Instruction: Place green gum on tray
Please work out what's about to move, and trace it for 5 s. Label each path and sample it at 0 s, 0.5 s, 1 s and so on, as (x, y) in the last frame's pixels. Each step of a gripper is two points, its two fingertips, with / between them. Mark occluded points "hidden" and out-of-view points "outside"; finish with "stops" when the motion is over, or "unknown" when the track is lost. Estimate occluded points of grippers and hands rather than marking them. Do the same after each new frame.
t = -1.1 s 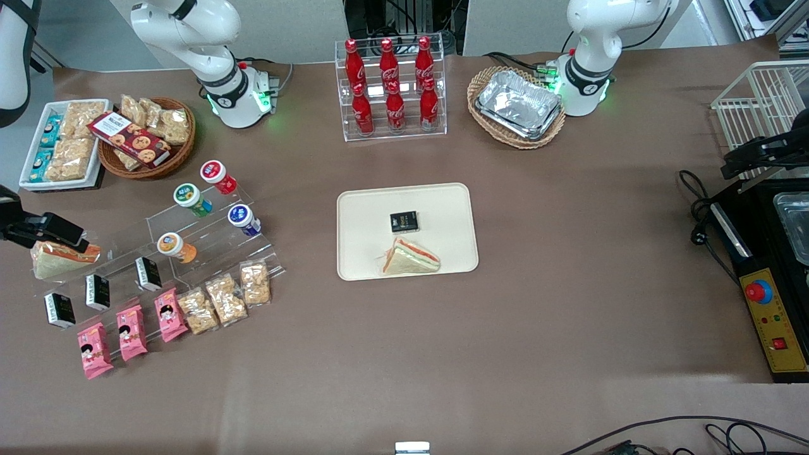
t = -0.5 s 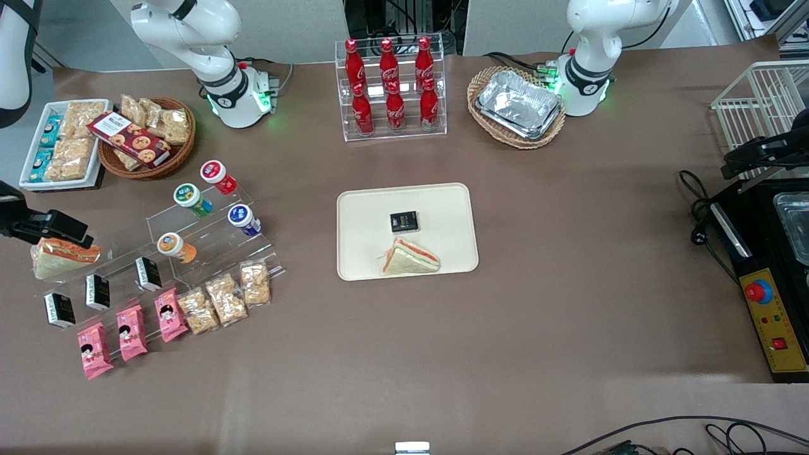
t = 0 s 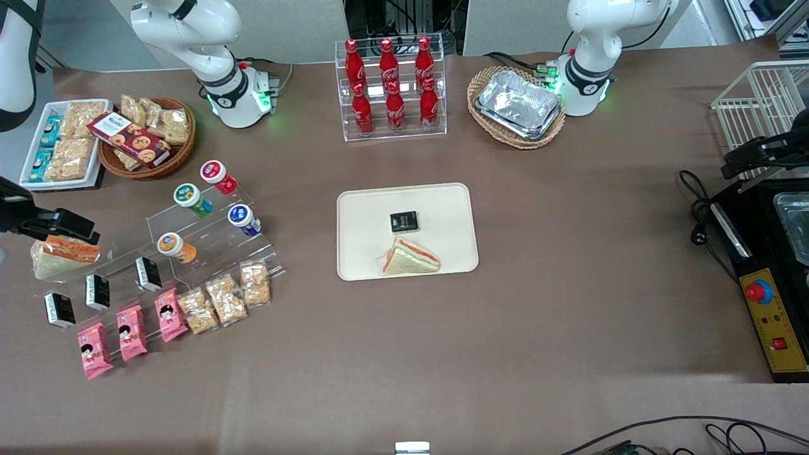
green gum bottle: (192, 198) (192, 198) (192, 198) (192, 198) (192, 198) (192, 198) (192, 198) (180, 194) (173, 186) (228, 186) (291, 200)
gripper: (50, 237)/(96, 240) (74, 207)/(117, 210) (116, 191)/(155, 193) (150, 200)/(187, 200) (163, 199)/(199, 199) (172, 198)/(204, 198) (178, 200)/(200, 200) (172, 199)/(194, 199) (138, 176)/(163, 176) (219, 179)/(244, 179) (274, 197)/(297, 198)

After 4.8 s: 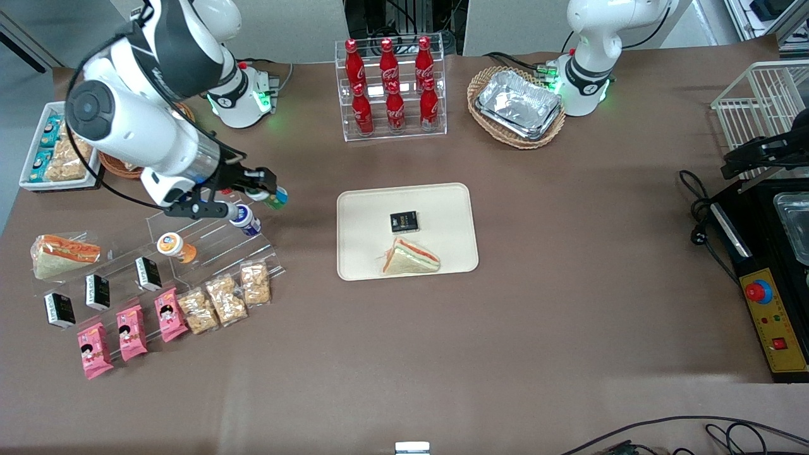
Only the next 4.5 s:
green gum bottle: (268, 195) (319, 207) (354, 209) hidden hidden hidden (360, 216) stops
gripper: (250, 190)/(274, 189) (310, 202)/(332, 205) (346, 202)/(367, 205) (350, 207)/(371, 210) (352, 213)/(372, 216) (350, 214)/(373, 217) (341, 220)/(369, 225) (264, 229)/(297, 231) (183, 212)/(223, 220) (126, 206)/(169, 214)

